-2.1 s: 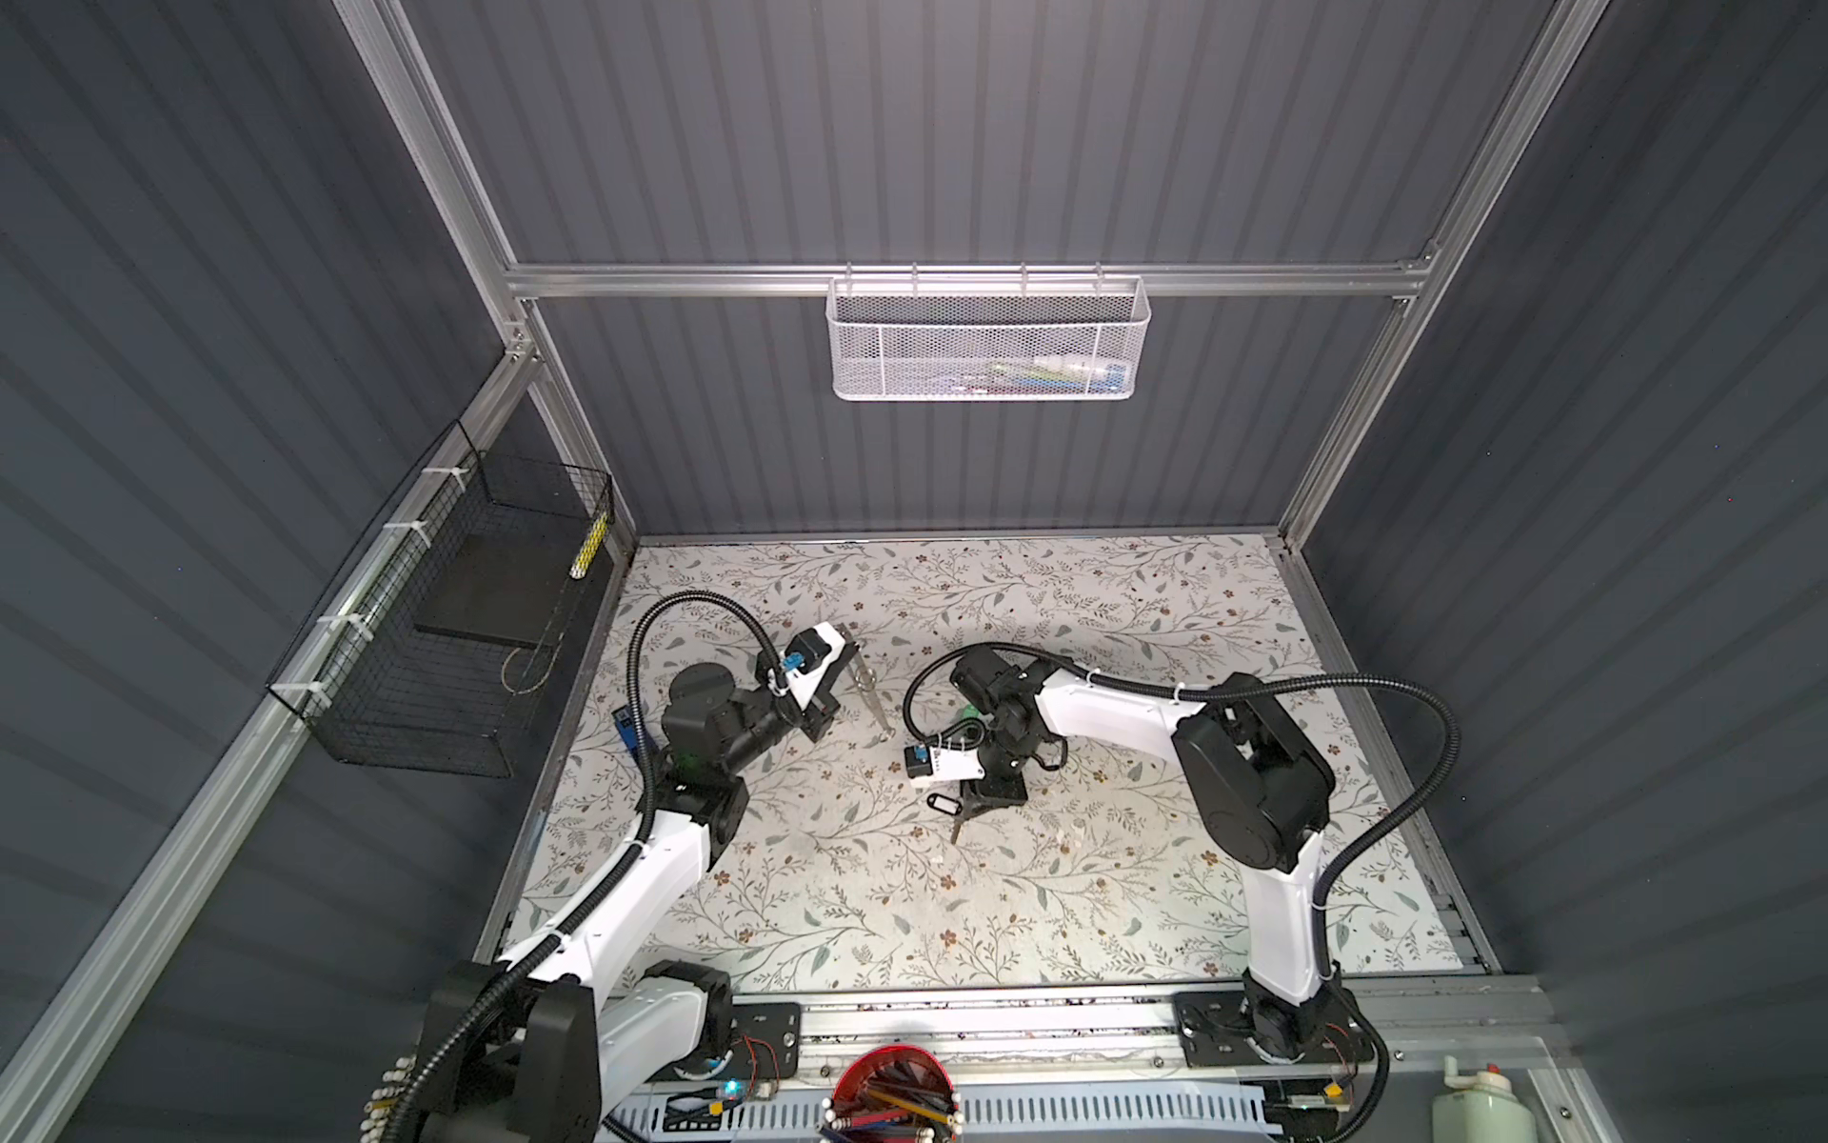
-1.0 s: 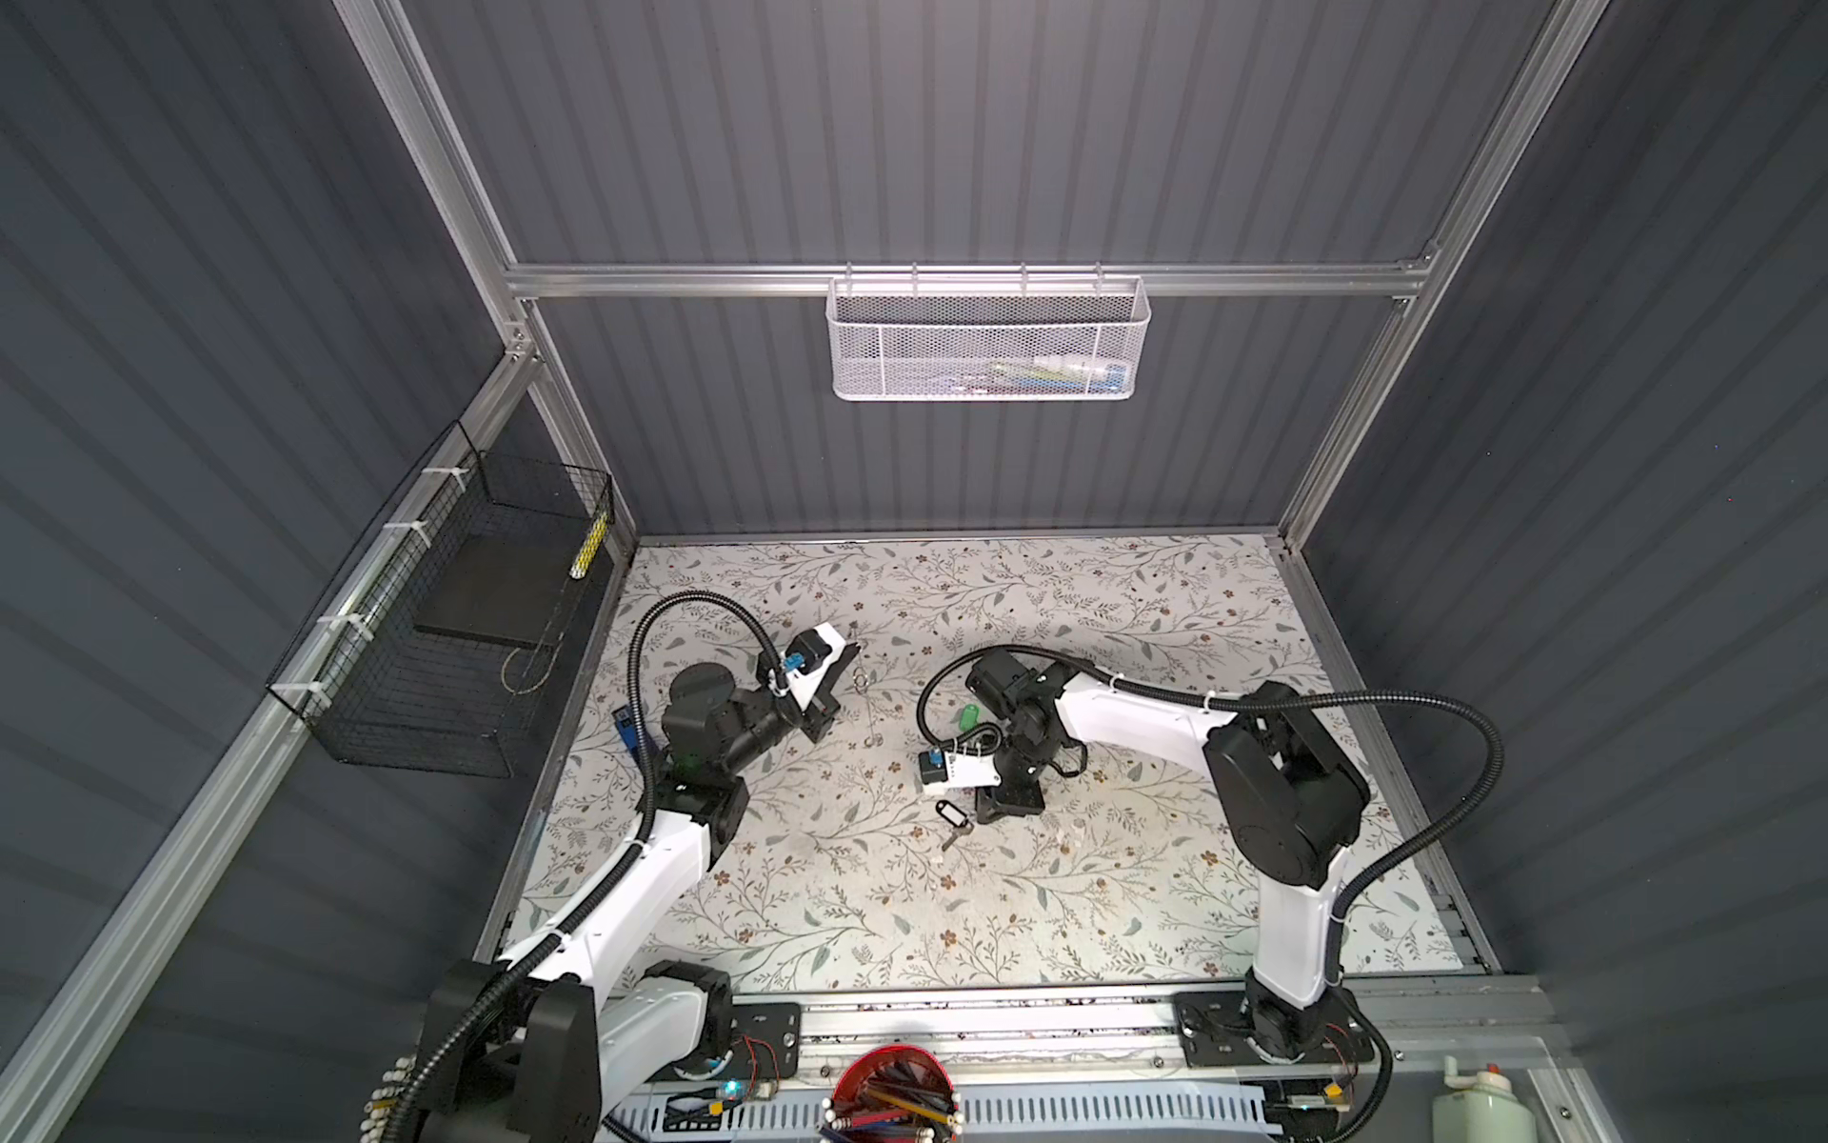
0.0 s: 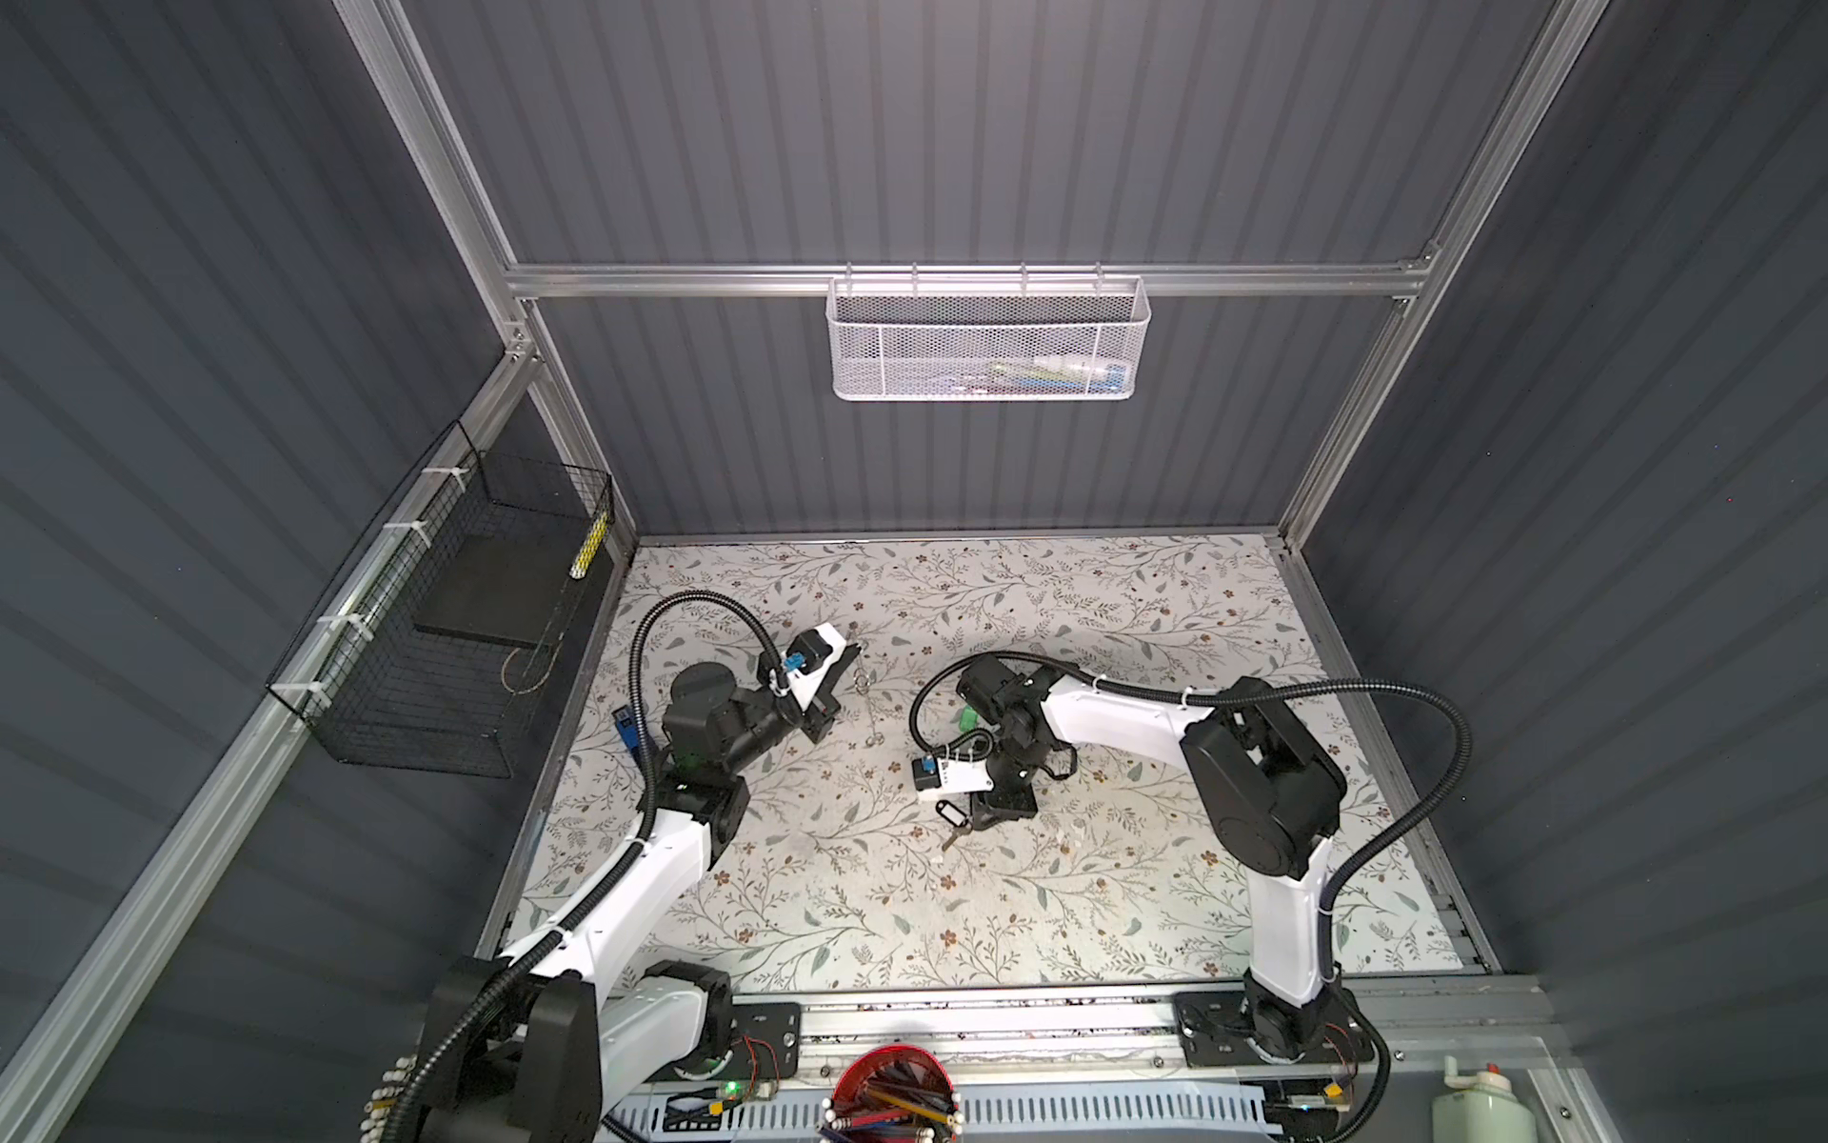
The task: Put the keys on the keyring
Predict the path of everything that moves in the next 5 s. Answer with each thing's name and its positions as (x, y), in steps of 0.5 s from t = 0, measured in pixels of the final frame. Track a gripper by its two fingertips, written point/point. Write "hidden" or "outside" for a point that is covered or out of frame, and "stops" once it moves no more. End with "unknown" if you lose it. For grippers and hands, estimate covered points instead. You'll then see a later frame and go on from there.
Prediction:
metal keyring plate: (854, 689) (885, 710) (915, 731) (945, 752) (964, 767) (983, 783) (989, 787) (979, 824) (977, 834) (975, 823) (973, 819)
key with black tag: (954, 820) (974, 809) (994, 797) (1014, 786) (1005, 786) (997, 786) (1005, 781) (1001, 783) hidden hidden hidden
robot's left gripper: (856, 648)/(856, 648) (856, 648)/(857, 648) (874, 663)/(874, 664) (933, 718)/(934, 719) (972, 754)/(972, 755) (977, 758)/(977, 759) (986, 760)/(986, 760) (991, 787)/(991, 788) stops
robot's right gripper: (978, 830)/(975, 818) (976, 826)/(976, 824) (990, 803)/(990, 802) (1027, 782)/(1027, 781) (1019, 783)/(1019, 782) (1000, 781)/(1001, 780) (1014, 772)/(1014, 771) stops

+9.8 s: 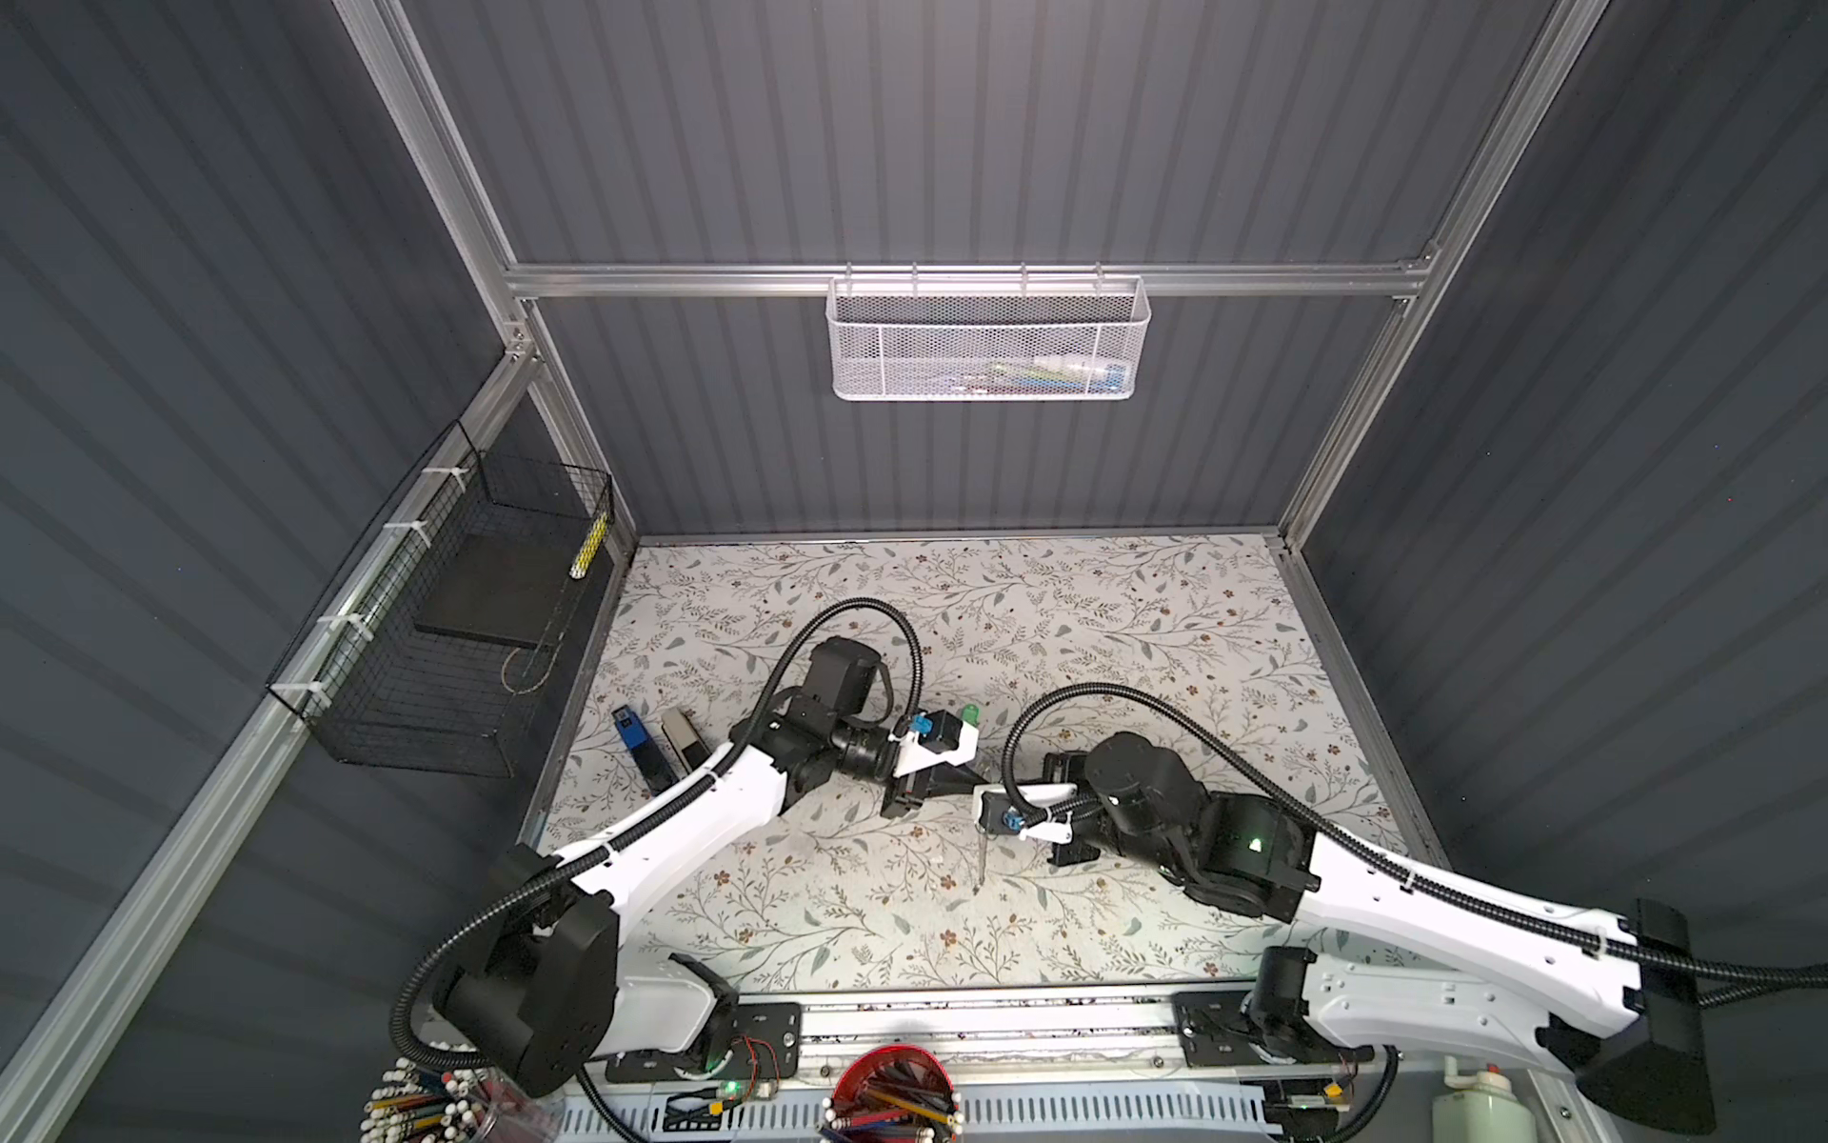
metal keyring plate: (983, 840) (971, 840) (978, 829) (990, 804) (997, 781) (1002, 764) (1002, 782) (996, 790) (996, 787) (1010, 798) (1031, 817)
robot's left gripper: (989, 790)/(989, 790) (989, 788)/(989, 789) (993, 781)/(993, 781) (993, 770)/(993, 770) (998, 738)/(998, 739) (1001, 730)/(1001, 730) (1003, 738)/(1003, 739) (1003, 742)/(1003, 742) (1002, 743)/(1002, 744) (999, 741)/(998, 760) (996, 742)/(995, 765)
robot's right gripper: (1008, 782)/(1008, 782) (1006, 785)/(1006, 785) (1013, 791)/(1013, 790) (1004, 784)/(1005, 778) (1026, 794)/(1042, 760) (1029, 768)/(1040, 749) (1020, 748)/(1028, 734) (1012, 748)/(1018, 738) (1007, 746)/(1010, 740) (1013, 749)/(1013, 749) (1031, 762)/(1032, 761)

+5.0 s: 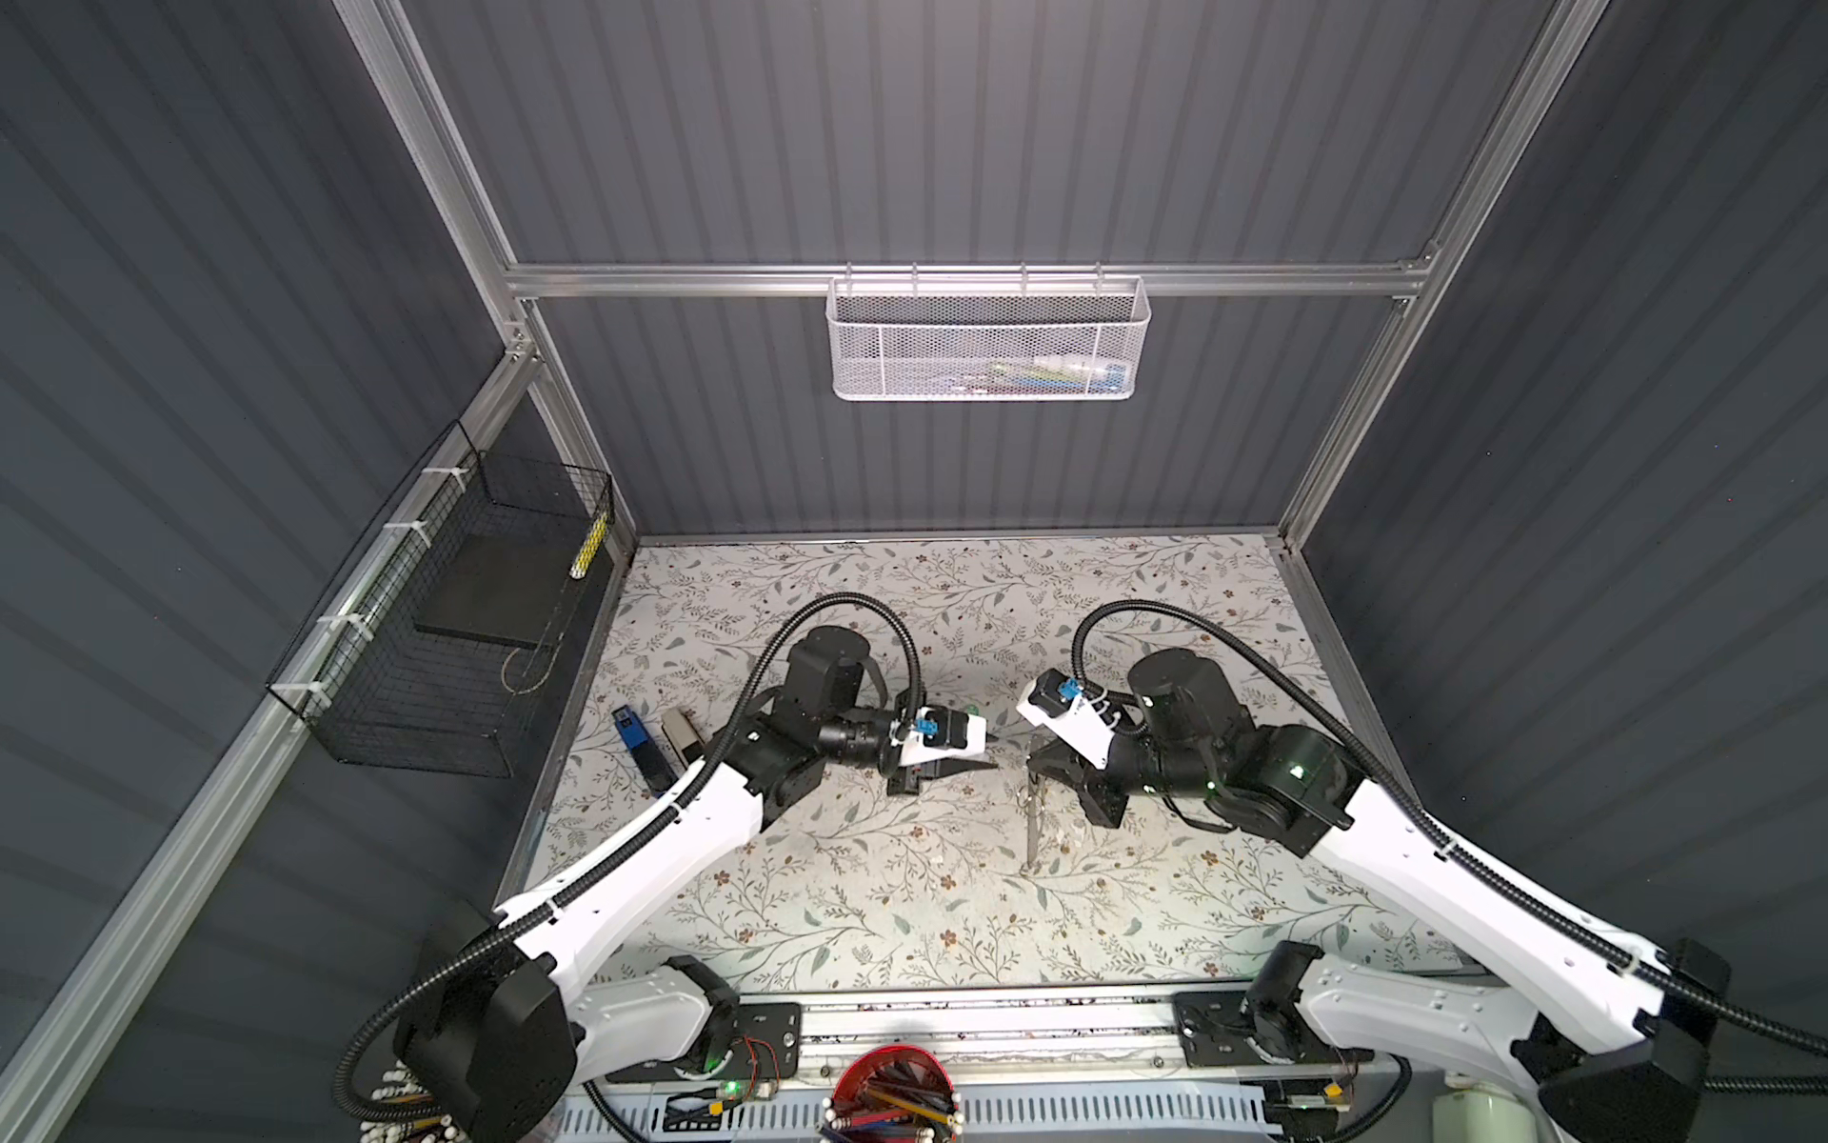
robot's left gripper: (996, 742)/(995, 765) (1014, 757)/(1012, 780) (1024, 764)/(1023, 777) (1027, 767)/(1026, 778) (1031, 769)/(1031, 770) (1034, 758)/(1034, 758) (1036, 745)/(1036, 746) (1037, 743)/(1037, 744) (1035, 737)/(1035, 738) stops
robot's right gripper: (1031, 762)/(1032, 761) (1035, 776)/(1036, 775) (1031, 781)/(1031, 780) (1033, 774)/(1033, 774) (1039, 768)/(1045, 753) (1064, 780)/(1081, 746) (1064, 756)/(1084, 721) (1040, 773)/(1046, 749) (1049, 773)/(1053, 758) (1053, 765)/(1056, 753) (1050, 758)/(1051, 756)

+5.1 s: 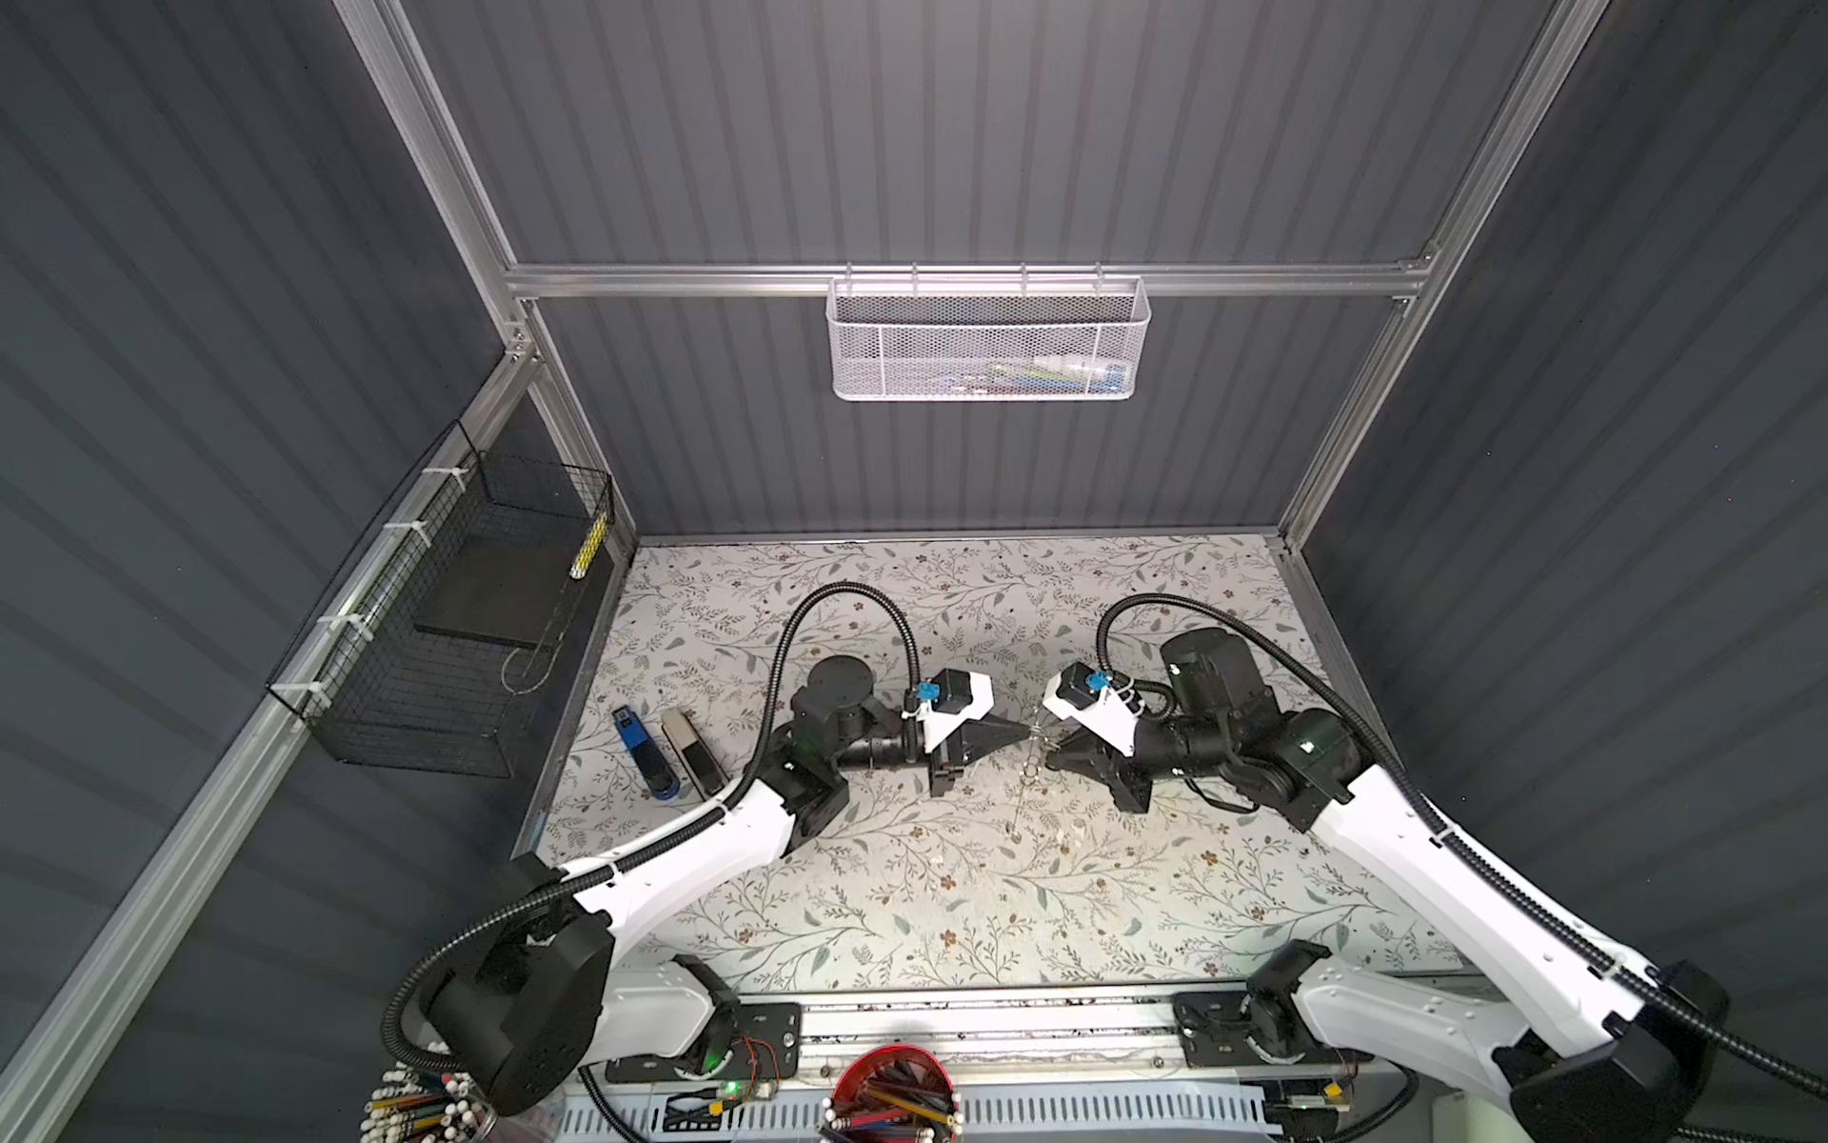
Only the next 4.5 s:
robot's right gripper: (1051, 758)/(1051, 756) (1037, 741)/(1038, 740) (1026, 718)/(1026, 717) (1062, 745)/(1078, 715) (1046, 723)/(1054, 702) (1034, 727)/(1039, 713) (1034, 722)/(1034, 721) (1040, 728)/(1040, 728) (1047, 738)/(1047, 737) (1045, 750)/(1045, 750)

